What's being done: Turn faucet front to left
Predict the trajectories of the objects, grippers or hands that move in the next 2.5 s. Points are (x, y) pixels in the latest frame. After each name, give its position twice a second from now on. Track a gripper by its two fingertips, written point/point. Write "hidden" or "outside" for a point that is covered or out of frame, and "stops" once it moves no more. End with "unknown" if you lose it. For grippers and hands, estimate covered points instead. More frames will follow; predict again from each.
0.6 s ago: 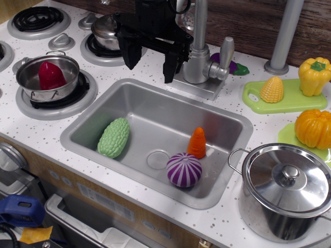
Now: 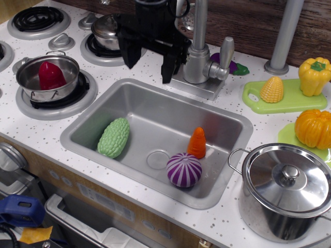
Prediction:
black robot gripper: (130, 68)/(165, 83) (135, 50)/(169, 66) (143, 44)/(176, 59) (144, 39)/(163, 48) (138, 35)/(153, 42) (133, 24)/(146, 30)

